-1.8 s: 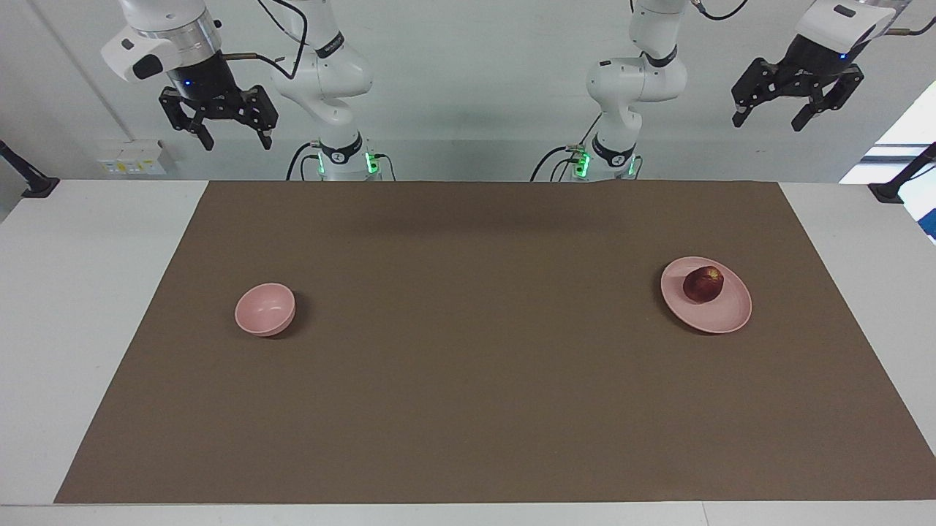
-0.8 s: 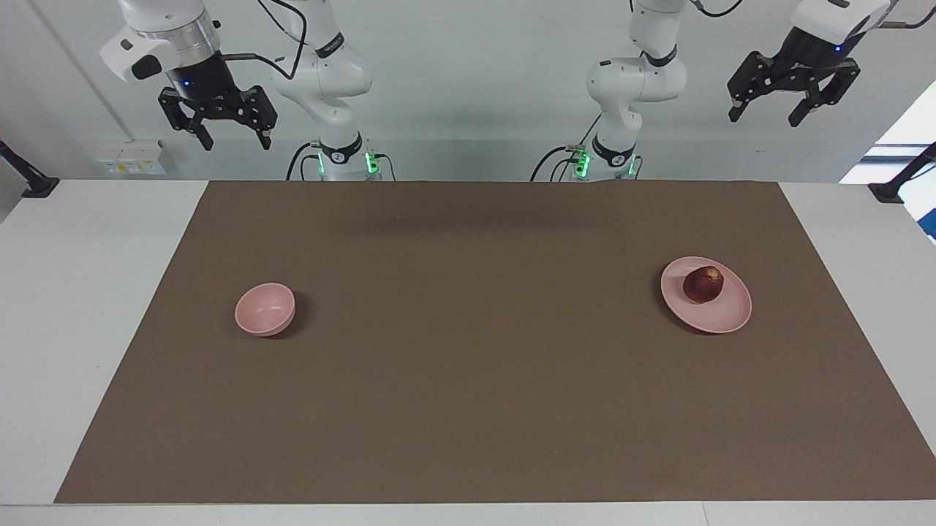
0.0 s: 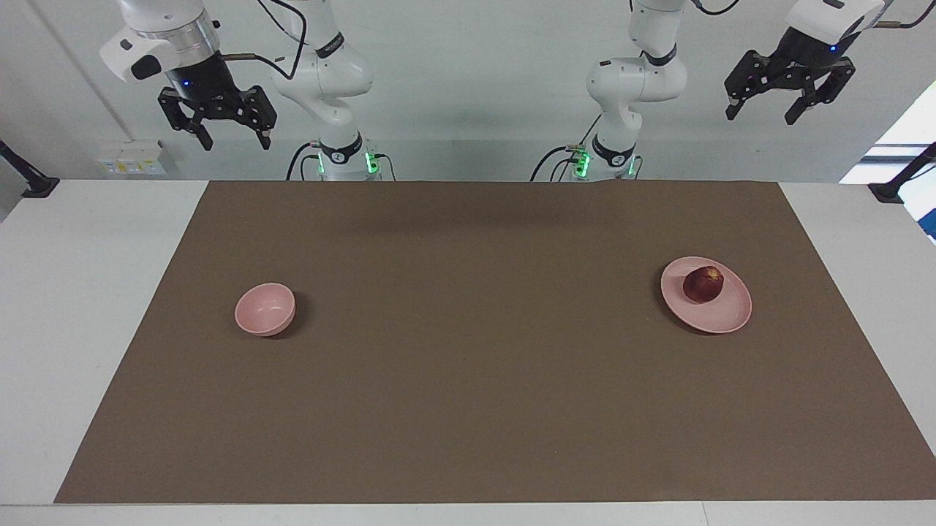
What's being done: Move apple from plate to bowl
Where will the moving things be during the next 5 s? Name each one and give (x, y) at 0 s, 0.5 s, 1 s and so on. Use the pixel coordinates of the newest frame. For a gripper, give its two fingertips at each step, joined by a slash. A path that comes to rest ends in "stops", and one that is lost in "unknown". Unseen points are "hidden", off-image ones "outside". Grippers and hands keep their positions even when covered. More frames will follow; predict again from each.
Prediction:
red apple: (703, 283) (703, 283) (703, 283) (703, 283) (703, 283) (703, 283) (703, 283) (703, 283) (703, 283) (693, 281) (637, 266)
robot's left gripper: (733, 115)/(788, 119) (731, 116)/(786, 120) (720, 131)/(772, 136) (708, 182)/(756, 187) (713, 229)/(757, 235) (704, 261)/(745, 266) (691, 284)/(729, 287) (690, 285)/(727, 288) (692, 287)/(721, 290) (678, 274)/(707, 279) (596, 260)/(622, 267)

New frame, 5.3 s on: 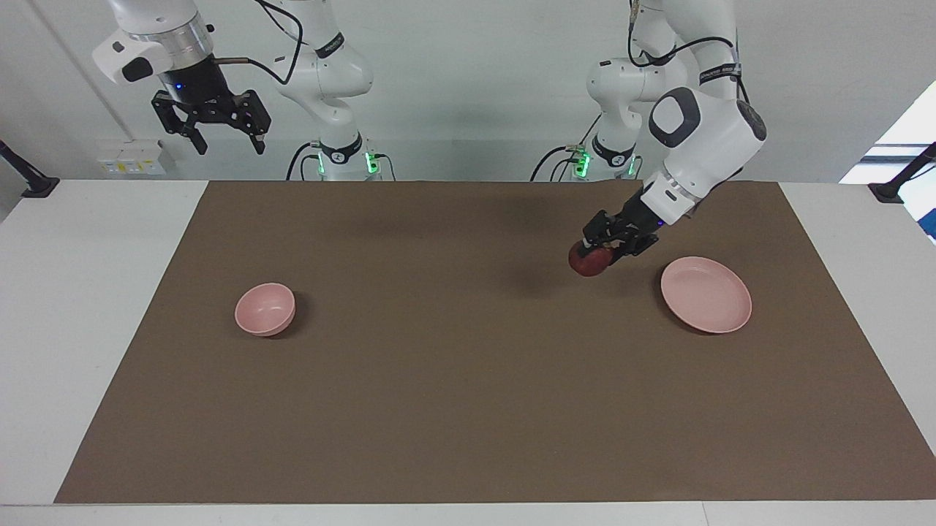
red apple: (589, 257) (526, 241) (458, 215) (450, 211) (443, 207) (445, 207) (447, 207) (449, 207) (446, 210) (443, 213) (432, 217)
robot's left gripper: (549, 244)/(569, 254) (490, 226)/(508, 240) (453, 206)/(469, 224) (441, 200)/(458, 219) stops
robot's right gripper: (219, 162)/(270, 161) (274, 187)/(311, 189) (327, 204)/(348, 218) (372, 194)/(384, 217) (398, 200)/(413, 224) (421, 201)/(437, 225) (430, 205)/(446, 230) (444, 202)/(462, 224) (448, 204)/(464, 223) (442, 207)/(456, 227) (421, 216)/(432, 237)

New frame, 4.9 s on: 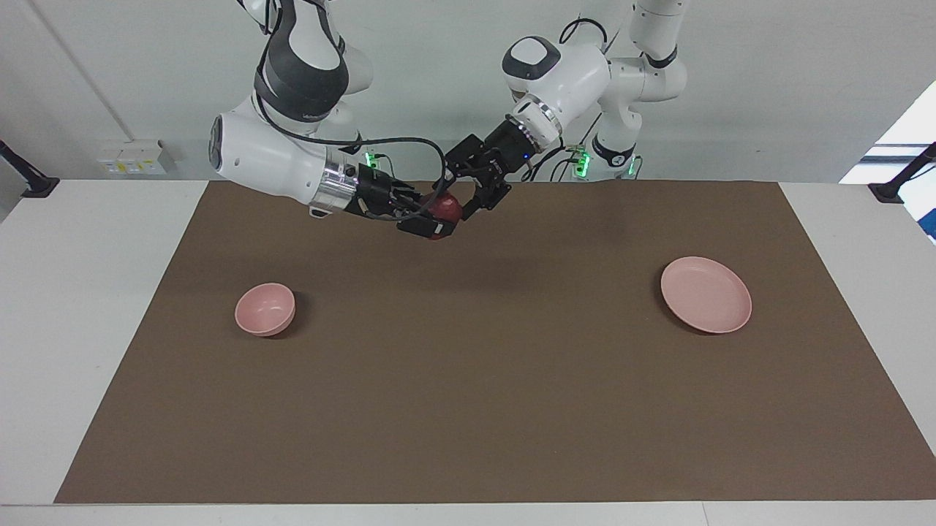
red apple: (439, 215) (385, 231) (324, 255) (277, 281) (259, 301) (258, 305) (259, 308) stops
robot's left gripper: (437, 194)/(459, 219) (464, 220)/(485, 240) (492, 238)/(517, 255) (540, 251)/(575, 264) (626, 254)/(670, 261) (695, 189)/(747, 192) (722, 161)/(776, 163) (721, 146)/(774, 147) (722, 146)/(775, 148) (726, 147)/(779, 148) (730, 146)/(784, 147)
robot's right gripper: (426, 214)/(438, 235) (362, 236)/(378, 252) (294, 262)/(323, 270) (248, 294)/(282, 296) (243, 303)/(277, 301) (244, 305)/(278, 303) (245, 309)/(278, 307) stops

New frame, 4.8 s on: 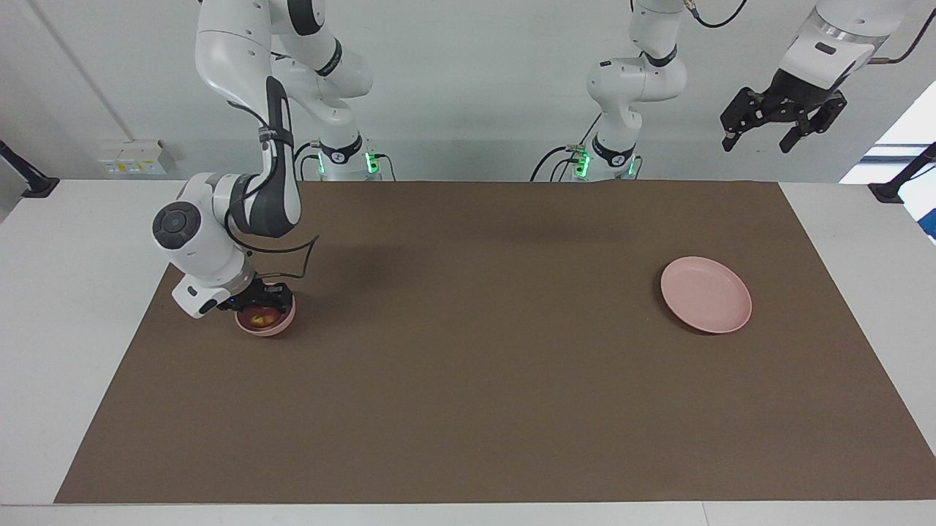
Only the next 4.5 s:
robot's right gripper: (248, 311)/(282, 309) (247, 311)/(283, 309) (243, 310)/(285, 308) (234, 309)/(278, 307) (228, 271)/(276, 272) (196, 198)/(248, 201) (186, 155)/(240, 158) (189, 156)/(242, 158) stops

